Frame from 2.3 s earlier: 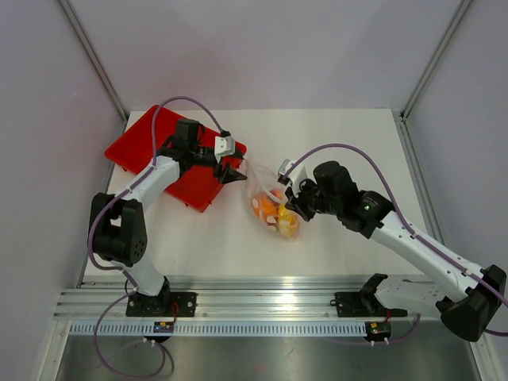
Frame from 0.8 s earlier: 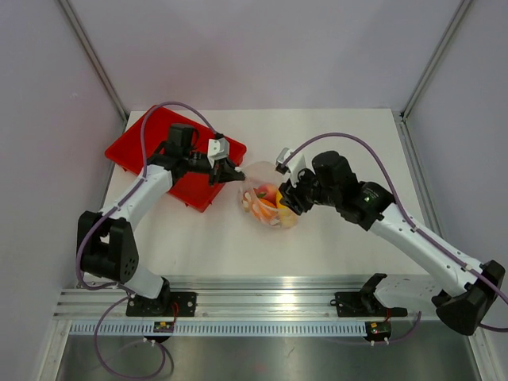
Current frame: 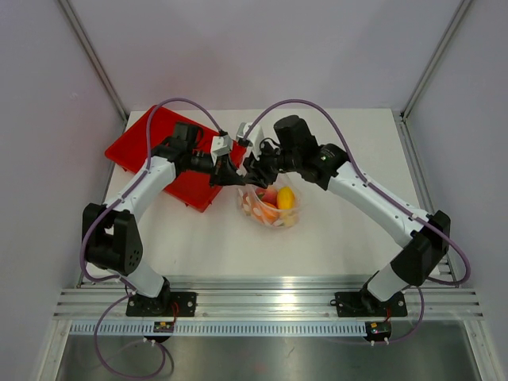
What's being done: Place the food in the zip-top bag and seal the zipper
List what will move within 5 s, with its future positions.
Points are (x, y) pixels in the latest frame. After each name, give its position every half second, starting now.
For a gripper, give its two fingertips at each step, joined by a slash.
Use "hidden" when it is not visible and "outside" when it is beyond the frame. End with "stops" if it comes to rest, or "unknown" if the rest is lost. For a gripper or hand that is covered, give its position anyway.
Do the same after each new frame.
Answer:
robot's right gripper: (244, 180)/(248, 170) (236, 177)/(238, 170) (234, 174)/(235, 170) (233, 175)/(235, 170) (234, 175)/(236, 170) (235, 177)/(237, 170) (242, 180)/(245, 174) (240, 181)/(243, 175) (238, 177)/(241, 170) (237, 173)/(239, 170) (236, 173)/(237, 172)

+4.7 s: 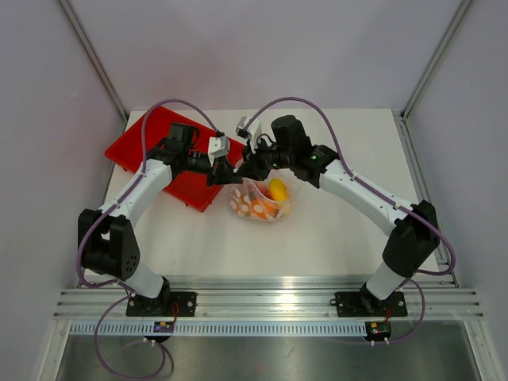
robot's left gripper: (244, 180)/(244, 181) (241, 180)/(241, 185) (239, 178)/(239, 183) (239, 183)/(239, 183) (239, 183)/(239, 183) (239, 183)/(239, 183) (239, 182)/(239, 182) (239, 182)/(239, 182) (239, 178)/(239, 178) (236, 177)/(236, 177) (232, 174)/(232, 174)
robot's right gripper: (237, 173)/(238, 171) (236, 173)/(236, 172) (237, 171)/(237, 171) (238, 175)/(239, 173) (232, 173)/(235, 165) (232, 178)/(234, 170) (232, 173)/(232, 173) (242, 177)/(242, 176) (253, 178)/(253, 177) (275, 191)/(275, 190) (298, 203)/(298, 202)

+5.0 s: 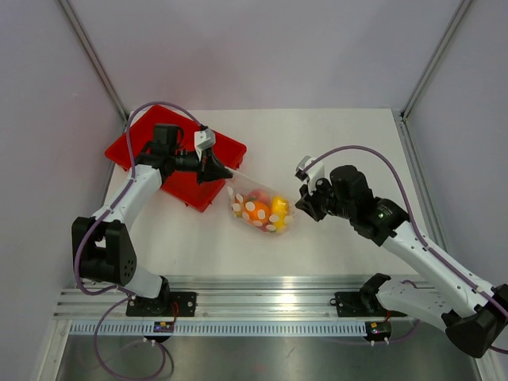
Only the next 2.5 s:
polka-dot zip-top bag with toy food: (261, 204) (261, 203) (270, 193) (308, 154) (331, 162) (334, 167)
robot's left gripper: (232, 174)/(232, 174) (230, 174)/(230, 174) (240, 166)/(240, 166) (259, 109)/(264, 120) (235, 99)/(249, 110) (193, 148)/(218, 153)
robot's right gripper: (298, 203)/(298, 202) (307, 208)/(307, 208) (316, 194)/(317, 194) (343, 132)/(343, 132) (333, 166)/(362, 163) (335, 160)/(363, 167)

